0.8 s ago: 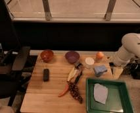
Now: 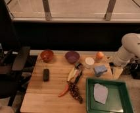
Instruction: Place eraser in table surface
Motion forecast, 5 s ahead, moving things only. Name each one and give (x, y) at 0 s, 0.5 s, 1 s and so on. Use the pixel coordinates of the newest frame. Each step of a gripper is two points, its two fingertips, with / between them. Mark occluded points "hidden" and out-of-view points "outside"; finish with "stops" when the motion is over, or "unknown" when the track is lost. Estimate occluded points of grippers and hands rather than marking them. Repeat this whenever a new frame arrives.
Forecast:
robot's right gripper: (113, 79)/(107, 64) (113, 79)/(107, 64) (113, 79)/(107, 64) (113, 79)/(107, 64) (108, 75)/(100, 60) (92, 73)/(83, 60) (87, 73)/(77, 61) (86, 72)/(77, 60) (76, 71)/(66, 61) (62, 72)/(50, 63) (63, 72)/(50, 63)

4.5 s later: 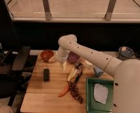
black rectangular eraser: (46, 75) (46, 75) (46, 75) (46, 75) (46, 75) (46, 75) (47, 75) (48, 72) (51, 69) (54, 65) (55, 69)
robot's right gripper: (62, 72)/(50, 63) (63, 72)/(50, 63) (61, 74)/(48, 68) (59, 76)/(46, 70) (55, 77)/(43, 72) (53, 80)/(40, 74) (50, 80)/(43, 77) (48, 77)/(47, 76) (51, 68)/(51, 68) (54, 65)/(53, 64) (54, 71)/(53, 71)

